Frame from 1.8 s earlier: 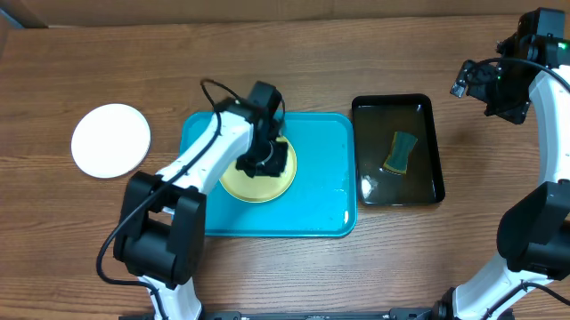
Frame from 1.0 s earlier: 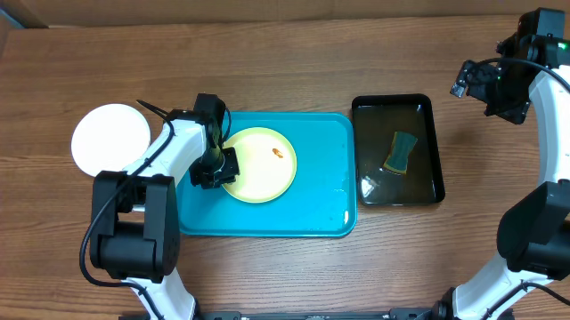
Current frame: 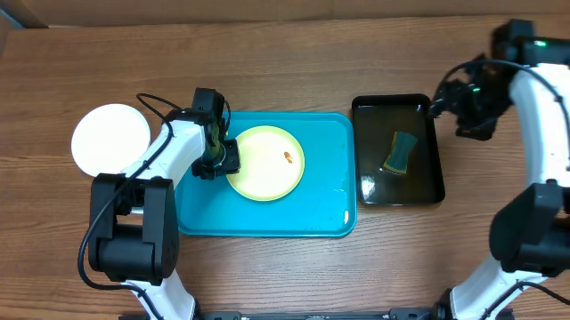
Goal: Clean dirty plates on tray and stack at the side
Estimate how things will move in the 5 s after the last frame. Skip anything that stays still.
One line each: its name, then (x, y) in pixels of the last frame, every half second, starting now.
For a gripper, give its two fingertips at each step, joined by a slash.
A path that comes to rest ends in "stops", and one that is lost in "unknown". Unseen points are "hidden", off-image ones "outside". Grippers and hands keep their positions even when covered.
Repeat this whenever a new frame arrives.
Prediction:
robot's left gripper: (219, 172)/(235, 169) (217, 174)/(236, 170) (219, 174)/(236, 170) (219, 174)/(237, 170) (219, 175)/(237, 171) (219, 175)/(237, 171) (219, 174)/(237, 171) (225, 173)/(233, 171) (230, 171)/(231, 170) (226, 167)/(238, 165) (232, 165)/(233, 165)
robot's right gripper: (421, 119)/(452, 134) (384, 145)/(418, 152) (394, 148)/(400, 150) (379, 133)/(407, 139) (393, 135)/(394, 135) (377, 148)/(414, 157) (382, 177)/(401, 182) (385, 154)/(412, 160) (393, 165)/(393, 165) (403, 154)/(403, 154) (405, 146)/(405, 146)

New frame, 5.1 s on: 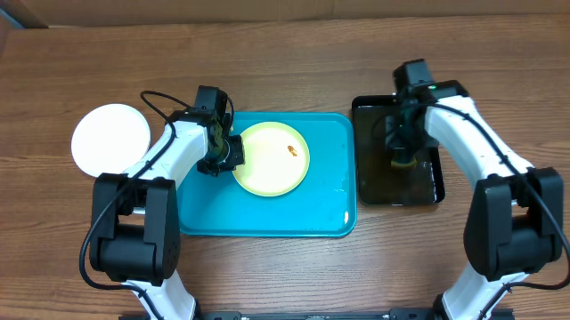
green and yellow sponge: (403, 148) (393, 148) (363, 124) (305, 138) (297, 154) (295, 157) (272, 161) (360, 144) (396, 143) stops
robot's left gripper: (232, 165)/(233, 165) (232, 165)/(233, 165) (233, 175)/(233, 175) (233, 175)/(233, 175) (233, 175)/(233, 175) (233, 176)/(233, 176) (232, 176)/(233, 176) (230, 177)/(236, 175) (226, 178)/(240, 175) (230, 176)/(235, 175) (233, 177)/(233, 177)
robot's right gripper: (403, 145)/(403, 145) (395, 144)/(395, 144) (358, 120)/(358, 120) (302, 130)/(302, 130) (299, 148)/(299, 148) (289, 159)/(289, 159) (269, 157)/(269, 157) (372, 135)/(372, 135) (385, 145)/(400, 146) (388, 148)/(403, 149) (375, 137)/(414, 141)

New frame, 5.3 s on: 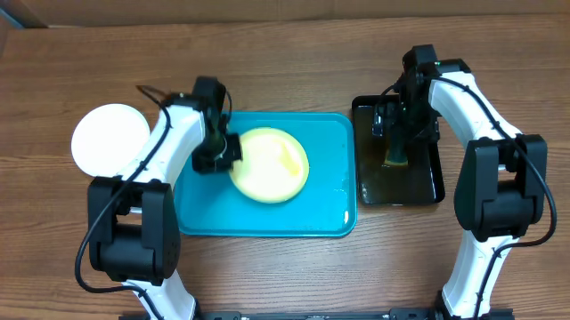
yellow plate: (269, 165) (282, 117) (350, 101) (392, 109) (411, 116) (411, 113) (409, 106) (379, 120) (266, 105) (150, 125) (117, 137)
robot's left gripper: (230, 165)/(230, 165) (244, 121)/(244, 121) (312, 101)/(312, 101) (362, 99)/(362, 99) (387, 109)/(387, 109) (396, 98)/(396, 98) (391, 97)/(391, 97) (348, 108)/(348, 109) (225, 107)/(225, 107) (105, 150)/(106, 150) (89, 168)/(93, 163)
robot's right gripper: (375, 136)/(414, 141) (440, 80)/(482, 95) (506, 90)/(547, 113) stops

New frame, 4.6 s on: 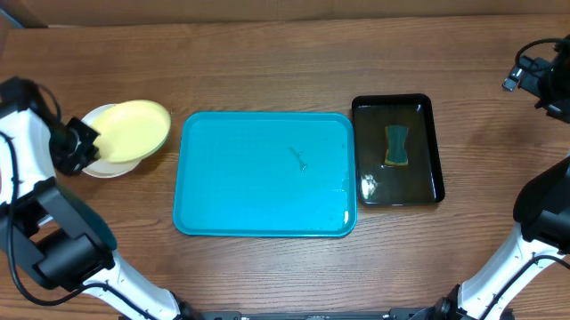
yellow plate: (127, 132) (115, 138) (110, 140) stops
robot's left gripper: (98, 159)/(98, 159) (83, 175)/(98, 155) (110, 156)/(129, 123) (115, 153)/(137, 122) (107, 158)/(131, 128) stops
robot's right gripper: (506, 90)/(548, 113) (506, 90)/(548, 113) (506, 90)/(548, 113) (506, 90)/(548, 113) (511, 85)/(554, 109) (553, 49)/outside (556, 181)/outside outside (447, 189)/(513, 163) (402, 190)/(449, 167) (409, 184)/(455, 177)

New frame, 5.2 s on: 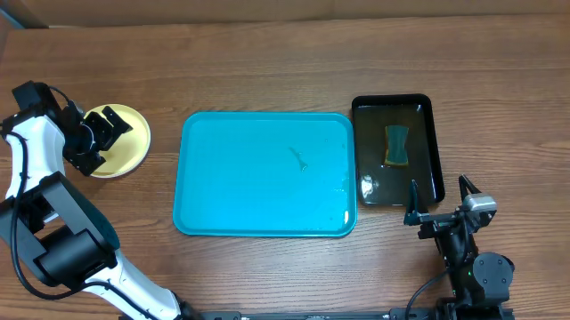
robot's left gripper: (106, 159)/(131, 128) (106, 159)/(131, 128) (106, 159)/(131, 128) (67, 124)/(100, 92) (95, 102)/(151, 87) (133, 174)/(185, 166) (146, 191)/(196, 189) (130, 173)/(182, 177) (150, 181)/(193, 175) (155, 191)/(200, 185) (156, 189)/(203, 187)

